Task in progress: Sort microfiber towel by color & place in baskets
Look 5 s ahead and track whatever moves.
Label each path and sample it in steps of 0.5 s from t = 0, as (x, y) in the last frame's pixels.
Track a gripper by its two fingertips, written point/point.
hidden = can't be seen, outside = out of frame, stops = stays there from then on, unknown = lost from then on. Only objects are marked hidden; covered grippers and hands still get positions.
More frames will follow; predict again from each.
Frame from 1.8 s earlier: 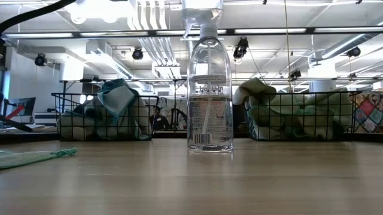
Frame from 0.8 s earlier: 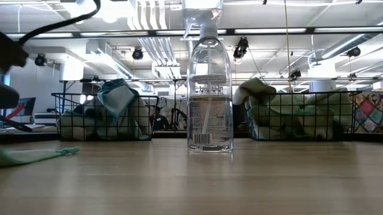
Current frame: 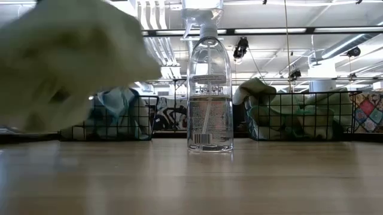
green microfiber towel: (63, 63) (99, 6) (120, 5) (141, 5) (151, 7) (157, 8) (160, 7) (160, 9) (168, 7) (177, 4) (183, 3)
robot's left gripper: (71, 10)/(70, 10) outside outside outside outside outside outside outside outside outside outside

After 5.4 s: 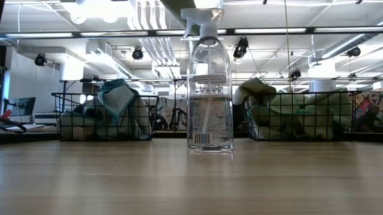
green microfiber towel: (179, 4) (181, 8) (164, 8) (165, 10) (183, 14) (203, 18) (233, 26) (256, 32) (270, 34) (288, 49) (300, 61)
robot's right gripper: outside outside outside outside outside outside outside (254, 4)/(254, 4) (266, 6)/(266, 6) (286, 19)/(286, 19) (300, 33)/(300, 33)

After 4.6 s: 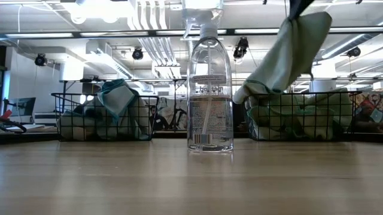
green microfiber towel: (292, 53) (302, 63) (305, 66) (306, 69) (305, 69) (304, 68) (305, 70) (306, 72) (299, 76) (290, 81) (283, 85)
robot's right gripper: (290, 23)/(290, 23) (300, 35)/(300, 35) (303, 42)/(304, 42) (304, 46)/(306, 45) (304, 45)/(305, 44) (301, 44)/(303, 44) (302, 47)/(303, 46) (306, 50)/(307, 49) (295, 60)/(298, 59) (290, 74)/(297, 71) (256, 57)/(264, 59)

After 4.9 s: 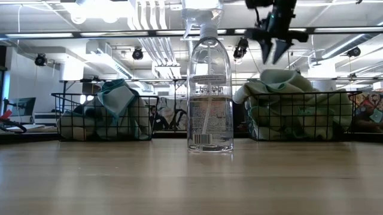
robot's left gripper: outside outside outside outside outside outside outside outside outside outside (70, 17)/(54, 2)
robot's right gripper: (267, 65)/(275, 65) (223, 3)/(226, 10) outside outside outside outside outside outside outside outside outside

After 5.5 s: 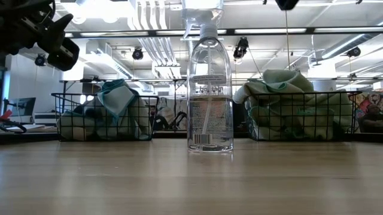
robot's left gripper: (70, 16)/(54, 2) (70, 18)/(54, 3) (70, 20)/(55, 6) (70, 20)/(55, 6) (70, 21)/(55, 7) (70, 21)/(55, 8) (70, 22)/(55, 8) (71, 24)/(55, 11) (71, 27)/(55, 16) stops
robot's right gripper: outside outside outside outside outside outside outside outside (359, 37)/(343, 48) (360, 42)/(344, 52) (360, 42)/(344, 52)

